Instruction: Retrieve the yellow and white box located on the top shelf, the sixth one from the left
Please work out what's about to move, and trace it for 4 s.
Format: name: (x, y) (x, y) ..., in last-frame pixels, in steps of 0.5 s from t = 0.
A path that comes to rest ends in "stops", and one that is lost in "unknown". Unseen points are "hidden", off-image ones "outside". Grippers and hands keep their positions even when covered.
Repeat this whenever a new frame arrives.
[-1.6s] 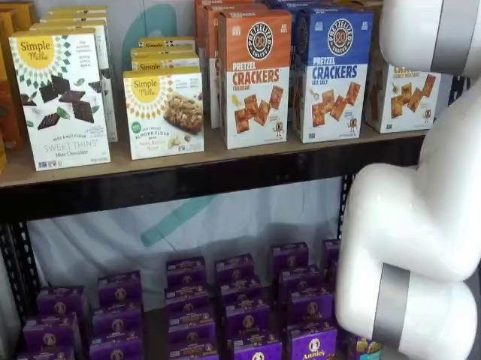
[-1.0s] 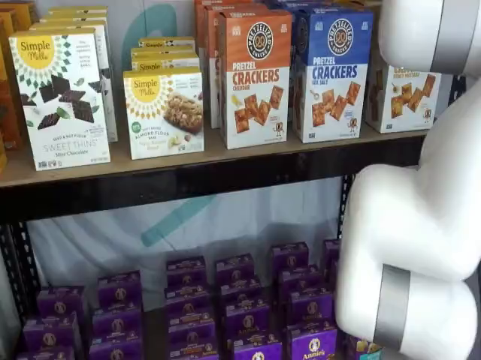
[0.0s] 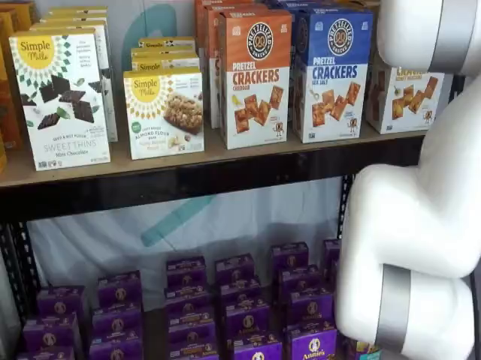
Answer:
yellow and white pretzel crackers box: (408, 70) (408, 70) (409, 70) (410, 70) (411, 69) (413, 69) (425, 73) (429, 84) (428, 95)

